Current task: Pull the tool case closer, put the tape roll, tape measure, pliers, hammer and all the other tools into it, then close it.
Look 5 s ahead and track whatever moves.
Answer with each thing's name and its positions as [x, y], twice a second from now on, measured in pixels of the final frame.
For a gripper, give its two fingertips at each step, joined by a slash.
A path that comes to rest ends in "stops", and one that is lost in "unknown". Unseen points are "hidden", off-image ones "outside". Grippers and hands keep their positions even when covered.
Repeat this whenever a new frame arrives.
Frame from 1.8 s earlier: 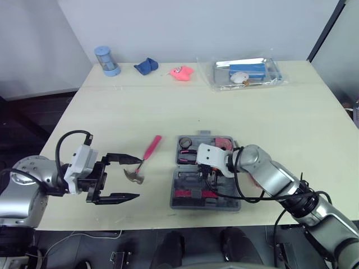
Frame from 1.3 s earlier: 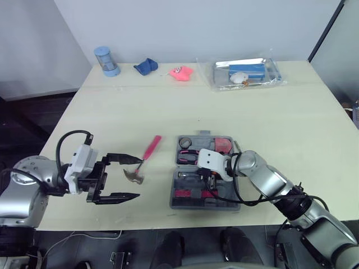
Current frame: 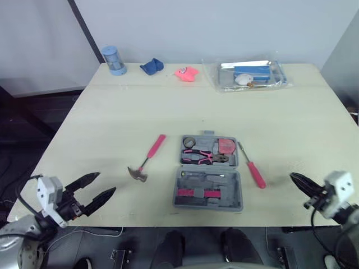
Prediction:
pink-handled claw hammer: [148, 159] [148, 159] [148, 159] [148, 159] [148, 159] [148, 159] [150, 159] [148, 166] [146, 174] [147, 182] [148, 184]
left gripper: [100, 173]/[116, 188] [91, 186]/[111, 194] [102, 167]/[122, 175] [120, 151]/[137, 162] [135, 150]/[150, 162] [139, 159]/[154, 166] [142, 162]/[151, 165] [143, 171]/[148, 172] [142, 181]/[147, 182] [144, 189]/[149, 190] [137, 184]/[148, 188]
right gripper: [290, 175]/[292, 173] [313, 198]/[337, 194] [284, 179]/[303, 165] [258, 173]/[270, 150] [247, 175]/[257, 148] [244, 177]/[253, 148] [242, 178]/[249, 147] [241, 180]/[246, 147] [239, 181]/[243, 148] [238, 182]/[241, 147] [242, 191]/[242, 156]

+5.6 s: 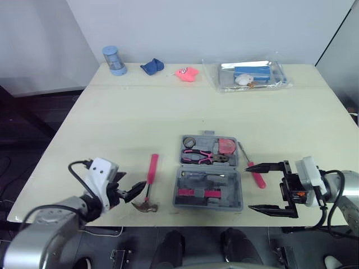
pink-handled claw hammer: [149, 186] [149, 186] [149, 186] [149, 186] [149, 186] [149, 185] [151, 185] [153, 184] [153, 184] [149, 185] [141, 190]
left gripper: [126, 173]/[146, 182] [131, 176]/[148, 183] [126, 198]/[149, 181] [130, 192]/[155, 188] [135, 194]/[159, 192] [138, 197]/[160, 197] [140, 197]/[159, 198] [141, 198]/[159, 200] [146, 196]/[158, 197] [145, 197]/[153, 197] [140, 200]/[145, 200]
right gripper: [248, 206]/[245, 170] [246, 200]/[245, 165] [243, 196]/[243, 161] [242, 194]/[242, 160] [242, 193]/[242, 158] stops

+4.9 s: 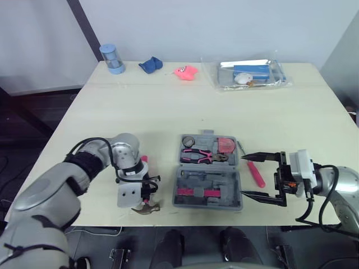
pink-handled claw hammer: [145, 186] [123, 204] [119, 199] [134, 178] [142, 187] stops
left gripper: [144, 197]/[149, 197] [127, 211]/[132, 209] [136, 199]/[137, 195] [144, 162]/[146, 165] [146, 168]/[152, 170] [145, 168]/[152, 170] [138, 168]/[156, 170] [140, 168]/[160, 169] [143, 167]/[156, 168] [146, 166]/[154, 166] [147, 165]/[151, 166]
right gripper: [240, 192]/[241, 157] [241, 193]/[241, 159] [241, 195]/[240, 160] [243, 197]/[241, 161] [245, 195]/[244, 161] [249, 189]/[250, 157] stops

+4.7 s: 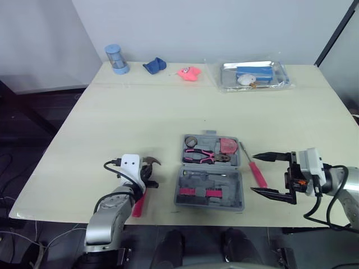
pink-handled claw hammer: [144, 186] [141, 187] [159, 183] [178, 180] [196, 176] [207, 179] [210, 180] stops
left gripper: [148, 165]/[152, 165] [146, 165]/[151, 166] [171, 169]/[174, 171] [195, 173]/[196, 176] [220, 177]/[219, 180] [229, 181]/[228, 185] [232, 181]/[230, 190] [233, 179]/[231, 195] [232, 173]/[232, 192] [226, 167]/[227, 177] [221, 166]/[221, 169]
right gripper: [251, 188]/[252, 156] [251, 188]/[252, 157] [255, 191]/[258, 160] [260, 194]/[263, 164] [264, 197]/[269, 167] [267, 197]/[271, 167] [266, 196]/[271, 166] [264, 195]/[271, 165] [263, 193]/[269, 163] [261, 193]/[267, 163] [261, 192]/[267, 162]

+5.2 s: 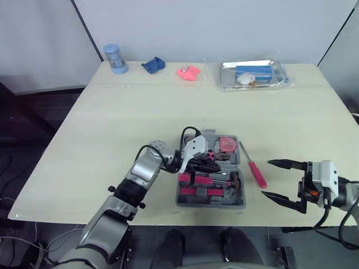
left gripper: [220, 166]/[220, 170] [220, 168]/[220, 178] [220, 175]/[221, 186] [227, 179]/[226, 189] [230, 180]/[229, 187] [232, 180]/[231, 183] [233, 178]/[232, 182] [233, 174]/[233, 193] [232, 173]/[232, 179] [225, 172]/[224, 175] [215, 177]/[215, 180]

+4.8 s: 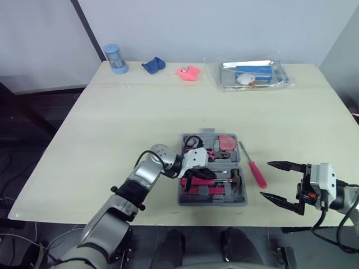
left gripper: [217, 176]/[216, 179] [214, 179]/[213, 181] [214, 178]/[213, 181] [175, 154]/[175, 156] [116, 171]/[130, 182] [116, 165]/[132, 179] [144, 154]/[154, 178] [154, 152]/[160, 181] [159, 153]/[162, 186] [164, 156]/[164, 190] [171, 162]/[166, 200]
right gripper: [260, 192]/[266, 163] [260, 192]/[267, 163] [260, 191]/[268, 162] [277, 187]/[290, 165] [307, 207]/[325, 190] [307, 202]/[325, 186] [258, 169]/[276, 157] [249, 163]/[263, 155] [249, 164]/[259, 160] [255, 168]/[261, 165] [264, 176]/[269, 173]

